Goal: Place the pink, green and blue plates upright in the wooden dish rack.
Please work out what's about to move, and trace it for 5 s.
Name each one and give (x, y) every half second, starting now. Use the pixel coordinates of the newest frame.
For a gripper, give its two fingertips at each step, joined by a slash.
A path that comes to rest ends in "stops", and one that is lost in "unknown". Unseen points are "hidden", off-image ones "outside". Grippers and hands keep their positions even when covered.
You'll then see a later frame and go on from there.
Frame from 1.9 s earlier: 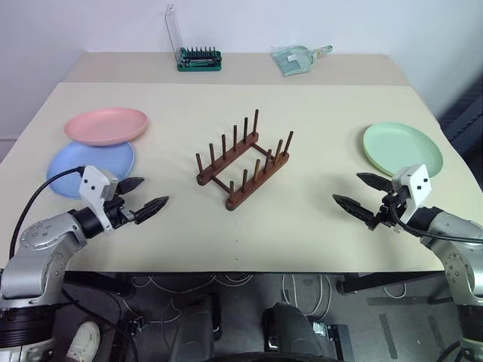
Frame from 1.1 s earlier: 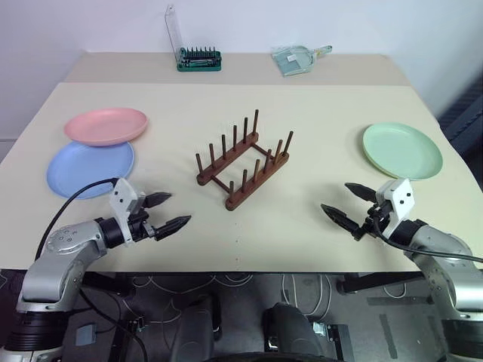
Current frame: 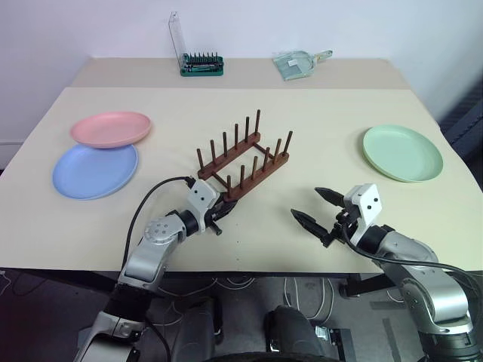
wooden dish rack: (244, 159) (257, 165) (270, 172) (276, 172) (278, 167) stops
pink plate: (106, 127) (106, 127) (106, 127) (106, 127) (106, 127) (106, 127) (106, 127) (106, 127) (106, 124) (114, 117) (148, 55)
left gripper: (225, 193)/(238, 200) (224, 192)/(233, 202) (222, 191)/(228, 204) (220, 198)/(222, 205) (233, 193)/(235, 196) (236, 192)/(237, 194) (152, 153)/(172, 152) (91, 130)/(110, 122) (82, 132)/(90, 125) (82, 135)/(86, 132) (100, 66)/(104, 65)
right gripper: (315, 189)/(291, 210) (316, 198)/(297, 214) (317, 207)/(304, 219) (316, 209)/(312, 213) (311, 197)/(309, 200) (308, 195)/(307, 197) (291, 196)/(289, 199) (280, 196)/(279, 199) (279, 197)/(277, 199) (279, 199)/(278, 201) (270, 131)/(261, 153)

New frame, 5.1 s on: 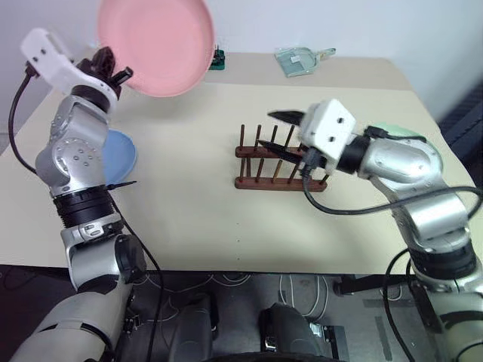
pink plate: (155, 40) (247, 52) (255, 55) (276, 53) (347, 36) (346, 74) (338, 98) (335, 117) (332, 135) stops
left gripper: (105, 49)/(109, 48) (189, 43)/(192, 41) (188, 44)/(196, 38) (164, 38)/(189, 26) (184, 135)/(208, 155) (218, 177)/(231, 208) (228, 181)/(241, 211) (229, 181)/(241, 211) (229, 181)/(241, 211) (229, 179)/(242, 210) (232, 178)/(244, 210)
right gripper: (267, 114)/(257, 141) (234, 96)/(233, 130) (236, 108)/(239, 116) (258, 102)/(258, 109) (334, 63)/(317, 71) (356, 63)/(349, 62) (352, 78)/(346, 78) (351, 95)/(345, 95) (356, 101)/(350, 101) (392, 95)/(380, 95) (416, 159)/(393, 174)

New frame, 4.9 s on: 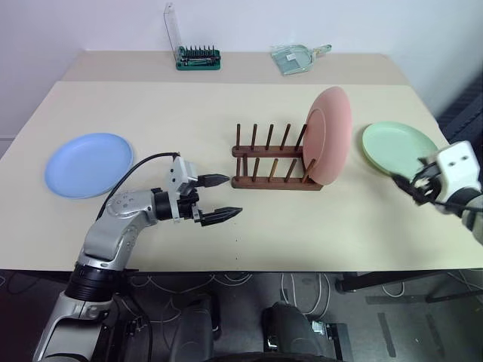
green plate: (402, 151) (409, 152) (428, 143) (390, 27) (310, 49) (296, 89) (298, 105) (294, 122) (292, 133) stops
left gripper: (230, 178)/(242, 209) (239, 180)/(252, 213) (247, 179)/(260, 213) (248, 177)/(261, 210) (245, 179)/(259, 211) (244, 179)/(258, 211) (243, 179)/(257, 211) (244, 178)/(258, 210) (246, 177)/(261, 209) (165, 141)/(192, 154) (47, 113)/(82, 103)
right gripper: (418, 159)/(392, 176) (409, 158)/(396, 168) (411, 152)/(408, 157) (392, 29)/(372, 35) (317, 50)/(305, 50) (302, 85)/(294, 83) (303, 98)/(296, 97) (302, 106)/(295, 105) (308, 108)/(293, 104) (291, 99)/(272, 122) (266, 97)/(245, 146)

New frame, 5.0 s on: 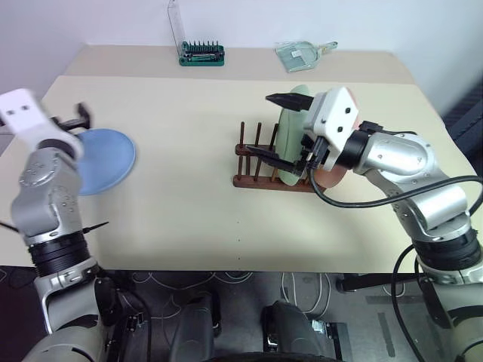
blue plate: (91, 166) (89, 163) (97, 148) (152, 82) (216, 53) (224, 56) (232, 60) (235, 62) (240, 67) (250, 83) (252, 101)
left gripper: (47, 113)/(82, 103) (49, 180)/(66, 164) (62, 170)/(66, 167) (103, 89)/(106, 86) (158, 41)/(164, 37) (150, 36)/(168, 23) (141, 31)/(171, 10) (139, 64)/(169, 58) (166, 120)/(193, 130) (184, 155)/(209, 175) (189, 162)/(212, 183)
right gripper: (266, 97)/(245, 146) (254, 104)/(237, 153) (256, 104)/(238, 152) (257, 95)/(241, 143) (243, 90)/(235, 134) (238, 100)/(235, 126) (232, 110)/(235, 118) (238, 101)/(233, 108) (245, 91)/(231, 95) (255, 91)/(239, 92) (256, 101)/(243, 100)

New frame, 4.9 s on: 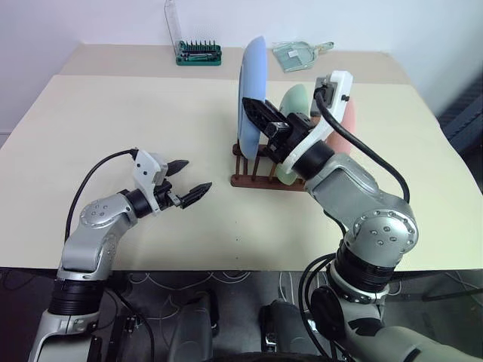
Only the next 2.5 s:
blue plate: (252, 97) (254, 114) (252, 124) (251, 132) stops
left gripper: (189, 161)/(212, 183) (191, 164)/(214, 186) (193, 165)/(215, 187) (194, 165)/(216, 187) (187, 164)/(210, 184) (156, 169)/(180, 184)
right gripper: (256, 99)/(242, 98) (257, 109)/(244, 108) (263, 103)/(239, 106) (282, 84)/(248, 97) (411, 49)/(365, 75) (422, 186)/(387, 198)

